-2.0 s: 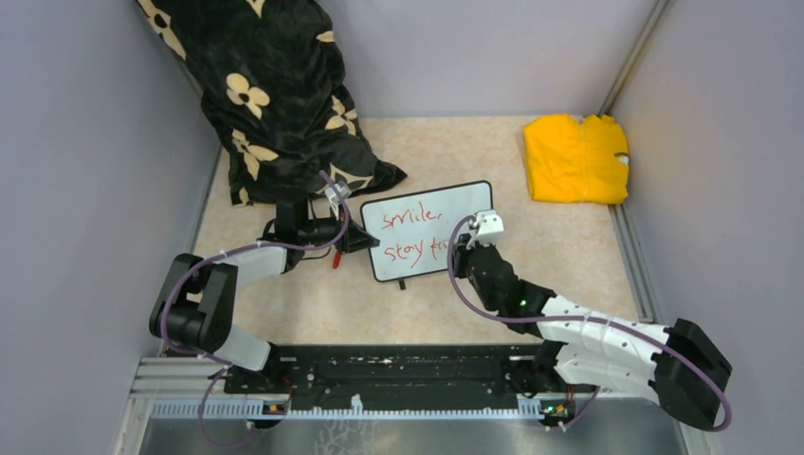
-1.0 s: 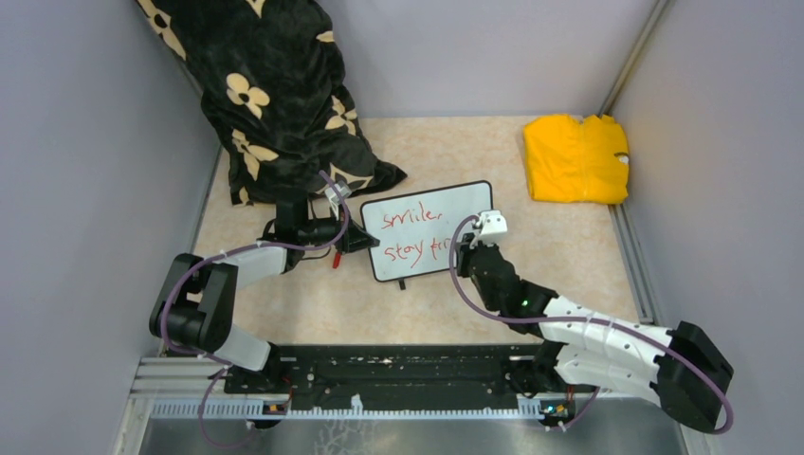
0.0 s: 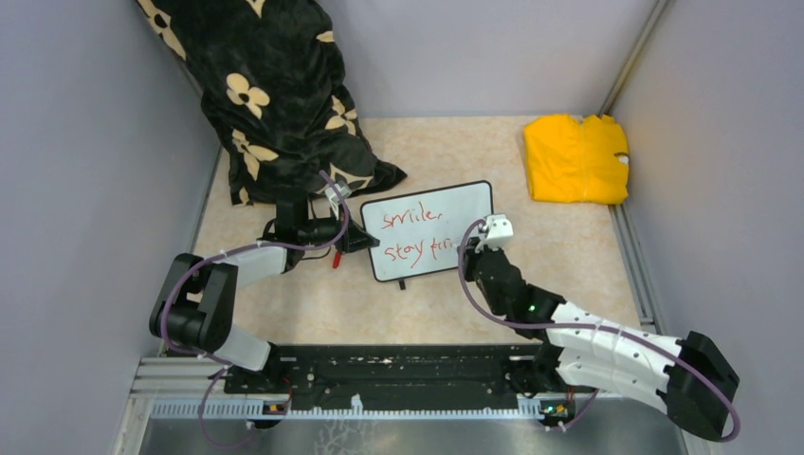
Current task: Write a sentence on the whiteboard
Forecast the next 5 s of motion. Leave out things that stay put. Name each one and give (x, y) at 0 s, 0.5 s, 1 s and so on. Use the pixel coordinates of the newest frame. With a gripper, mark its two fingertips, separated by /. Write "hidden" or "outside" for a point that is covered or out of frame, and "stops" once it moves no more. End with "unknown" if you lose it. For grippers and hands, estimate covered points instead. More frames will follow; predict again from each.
white marker pen: (467, 251) (473, 239) (474, 233) (473, 233) (474, 235) (475, 245) stops
robot's right gripper: (461, 246)/(464, 246) (467, 228)/(471, 228) (468, 225)/(472, 225) (467, 227)/(470, 227) (468, 233)/(472, 233) (469, 242)/(472, 242) (469, 248)/(472, 248) (467, 245)/(471, 245) (465, 241)/(469, 241) (463, 242)/(467, 242) (466, 248)/(469, 248)

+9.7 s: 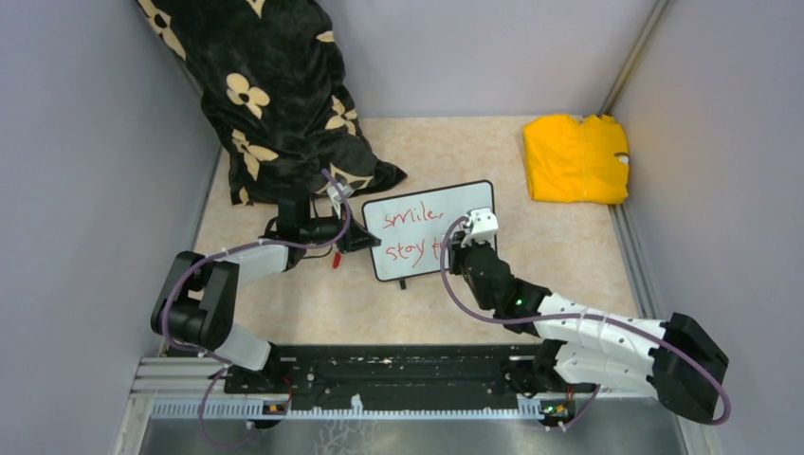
white marker pen: (457, 243) (457, 241) (458, 242) (473, 247) (484, 259) stops
robot's right gripper: (449, 238)/(453, 237) (449, 237)/(452, 237) (449, 238)/(452, 237) (464, 239)/(468, 239) (477, 256)/(481, 256) stops

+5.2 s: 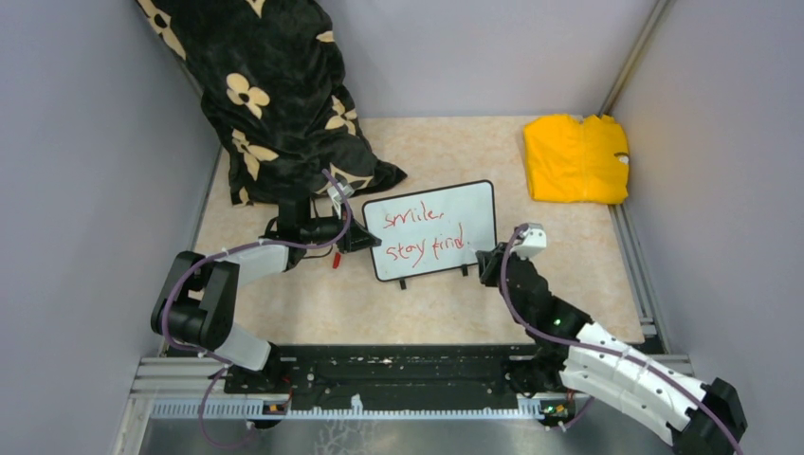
white marker pen: (490, 259) (487, 256) (486, 251) (484, 249) (482, 246) (478, 245) (477, 246) (476, 244) (478, 243) (481, 243) (484, 242)
robot's left gripper: (379, 241)/(380, 242) (378, 240)/(380, 242) (375, 243)/(381, 250) (354, 233)/(371, 246) (301, 226)/(334, 225) (312, 245)/(343, 243) (324, 257)/(346, 258) (326, 255)/(342, 258) (329, 255)/(337, 256) stops
robot's right gripper: (480, 251)/(484, 252) (477, 248)/(480, 248) (475, 243)/(479, 243) (474, 243)/(478, 243) (470, 238)/(473, 237) (467, 238)/(470, 237) (463, 239)/(466, 238) (461, 237)/(465, 236) (466, 235)/(470, 234) stops

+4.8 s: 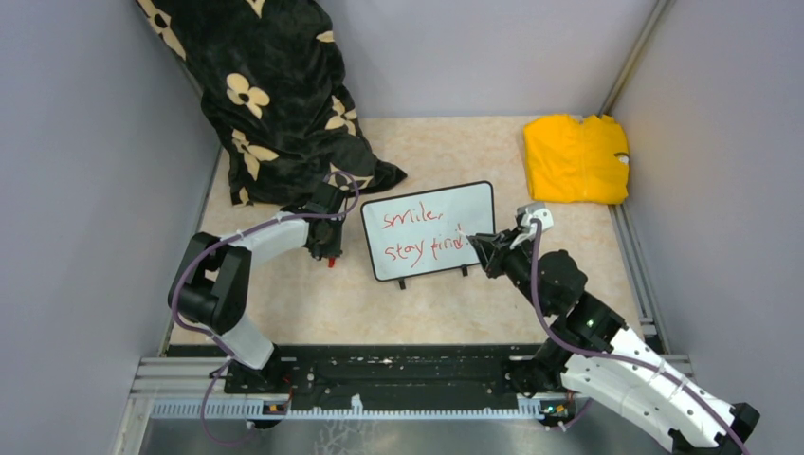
white marker pen: (484, 243) (485, 241) (485, 239) (483, 223) (438, 203) (412, 224) (399, 243) (398, 242) (406, 241) stops
red marker cap: (332, 260) (329, 261) (328, 263) (314, 204) (329, 187) (334, 184) (337, 185) (344, 183) (355, 175) (358, 176) (365, 183)
robot's left gripper: (327, 256)/(335, 256) (330, 256)/(333, 256) (319, 251)/(322, 251) (312, 204)/(315, 203) (326, 175)/(328, 175) (328, 166)/(329, 165) (328, 173)/(327, 172) (342, 175)/(341, 174) (351, 164)/(349, 163) (355, 165)/(354, 165) (364, 174)/(363, 173)
robot's right gripper: (472, 235)/(475, 234) (474, 234)/(477, 233) (474, 235)/(477, 234) (471, 214)/(475, 212) (437, 180)/(441, 177) (388, 242)/(392, 238) (386, 236)/(391, 233) (386, 235)/(390, 232) (398, 234)/(403, 231) stops

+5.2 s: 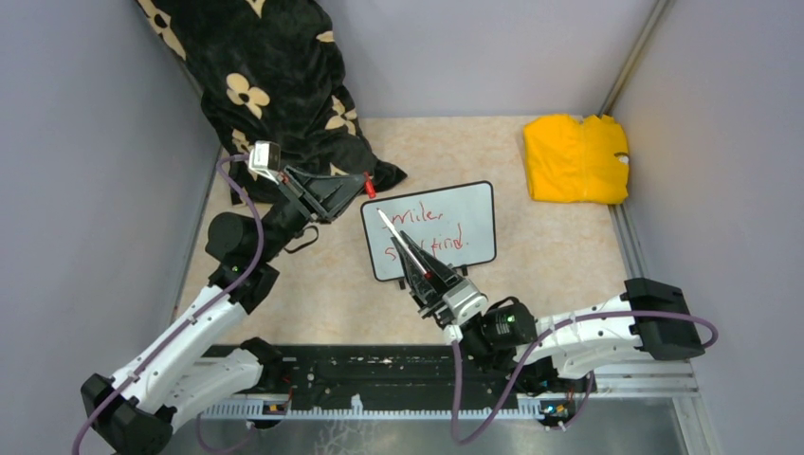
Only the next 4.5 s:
white marker pen: (403, 243) (401, 241) (398, 239) (397, 238) (397, 238) (397, 238) (395, 237) (393, 234) (393, 229) (395, 226)
robot's right gripper: (395, 235)/(400, 232) (392, 234)/(396, 231) (391, 233)/(396, 230) (390, 233)/(395, 230) (390, 233)/(395, 230) (390, 233)/(395, 230) (386, 233)/(391, 230) (383, 228)/(388, 226) (386, 219)/(390, 217) (389, 216)/(394, 213)

